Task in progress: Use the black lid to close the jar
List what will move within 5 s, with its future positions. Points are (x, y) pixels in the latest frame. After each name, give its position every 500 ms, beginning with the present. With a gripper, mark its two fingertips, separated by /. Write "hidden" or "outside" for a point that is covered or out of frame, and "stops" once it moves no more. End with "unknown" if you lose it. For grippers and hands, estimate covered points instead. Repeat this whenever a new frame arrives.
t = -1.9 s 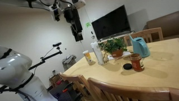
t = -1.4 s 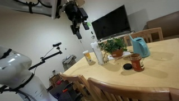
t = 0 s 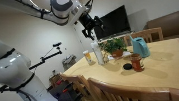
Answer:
gripper: (104, 31)/(94, 40) (104, 31)/(95, 40) (107, 33)/(97, 41) (116, 33)/(107, 40) (123, 38)/(115, 44) (126, 40)/(117, 46) (126, 41)/(117, 48) (124, 48)/(116, 54) (124, 53)/(117, 58) (126, 54)/(119, 59) (125, 56)/(118, 61)

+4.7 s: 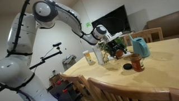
gripper: (126, 54)/(119, 59) (125, 57)/(118, 62) (127, 59)/(120, 64) (130, 60)/(123, 64) (130, 62)/(123, 66) (130, 62)/(123, 67) (130, 63)/(123, 68) (130, 64)/(124, 69) (131, 65)/(124, 69) (131, 65)/(126, 69) (131, 63)/(125, 67)

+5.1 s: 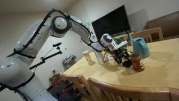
black lid: (127, 64) (124, 60) (123, 59) (123, 57) (126, 51) (127, 52) (129, 52) (130, 50) (131, 49) (131, 49) (131, 51)
gripper: (130, 62)/(125, 66) (127, 57)/(122, 62) (126, 57)/(121, 62) (127, 55)/(121, 60) (129, 48)/(123, 54) (132, 50)/(125, 55) (134, 49)/(126, 55) (136, 46)/(127, 51) (136, 47)/(127, 52) (136, 47)/(127, 52) (137, 49)/(128, 54)

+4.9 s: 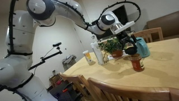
black lid: (131, 50) (132, 51) (133, 52) (134, 53) (134, 53) stops
gripper: (136, 49)/(128, 53) (138, 50)/(129, 55) (139, 50)/(130, 54) (139, 51)/(130, 55) stops

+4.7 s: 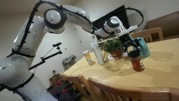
gripper: (139, 52)/(130, 56) (140, 52)/(130, 56) (140, 51)/(129, 56) (142, 49)/(131, 54) (145, 45)/(134, 52) (146, 46)/(136, 52) (149, 46)/(137, 52) (149, 46)/(138, 53) (150, 45)/(139, 52) stops

